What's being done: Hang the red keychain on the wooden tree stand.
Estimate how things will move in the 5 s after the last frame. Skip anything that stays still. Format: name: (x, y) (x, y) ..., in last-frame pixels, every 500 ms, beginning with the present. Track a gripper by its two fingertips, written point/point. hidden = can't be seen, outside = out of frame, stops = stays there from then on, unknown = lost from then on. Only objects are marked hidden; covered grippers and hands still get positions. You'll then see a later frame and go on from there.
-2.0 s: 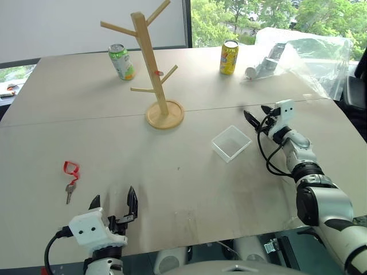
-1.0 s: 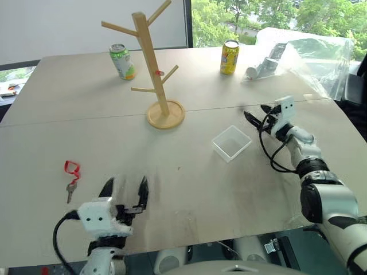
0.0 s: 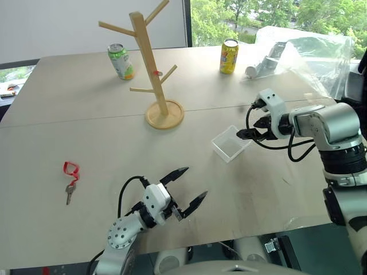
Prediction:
clear plastic box: (231, 144) (231, 144) (243, 130) (268, 112) (287, 115) (307, 118) (315, 120) stops
left gripper: (189, 167)/(208, 191) (189, 164)/(208, 187) (186, 163)/(207, 185) (185, 160)/(206, 183) (186, 159)/(206, 181) (187, 157)/(207, 179) (157, 136)/(182, 146) (109, 142)/(141, 137) (68, 170)/(103, 162) (59, 171)/(93, 164) (63, 174)/(97, 165)
right gripper: (236, 134)/(253, 124) (231, 140)/(242, 132) (247, 129)/(250, 126) (273, 110)/(276, 107) (293, 106)/(299, 102) (313, 101)/(322, 97) (253, 106)/(269, 98) (233, 167)/(237, 143) (230, 185)/(230, 158) (226, 184)/(226, 157) (225, 182)/(226, 154)

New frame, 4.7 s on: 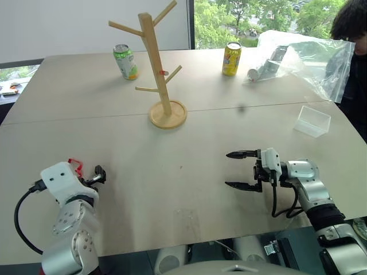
red keychain with key: (75, 178) (76, 177) (77, 176) (78, 176) (87, 162) (115, 132) (152, 103) (177, 86) (174, 85) (161, 83) (164, 84)
left gripper: (63, 174)/(98, 166) (63, 174)/(96, 164) (64, 174)/(95, 162) (73, 173)/(87, 166) (87, 160)/(90, 157) (113, 131)/(116, 129) (149, 100)/(152, 100) (174, 84)/(177, 84) (171, 85)/(175, 86) (159, 84)/(162, 85) (162, 85)/(166, 85)
right gripper: (225, 183)/(226, 155) (225, 181)/(227, 154) (225, 179)/(228, 152) (225, 178)/(228, 152) (226, 170)/(230, 144) (230, 145)/(238, 122) (235, 110)/(246, 89) (238, 89)/(252, 70) (238, 90)/(251, 71) stops

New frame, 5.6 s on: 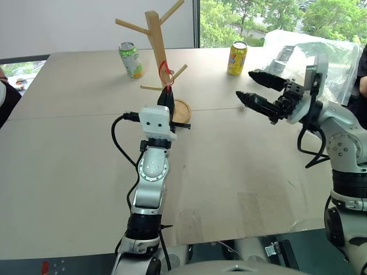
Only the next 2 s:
left gripper: (166, 86)/(170, 86) (167, 84)/(171, 85) (165, 87)/(169, 87) (156, 91)/(175, 93) (143, 102)/(173, 108)
right gripper: (236, 92)/(248, 72) (235, 93)/(248, 74) (235, 93)/(248, 74) (235, 93)/(250, 77) (237, 99)/(256, 89)

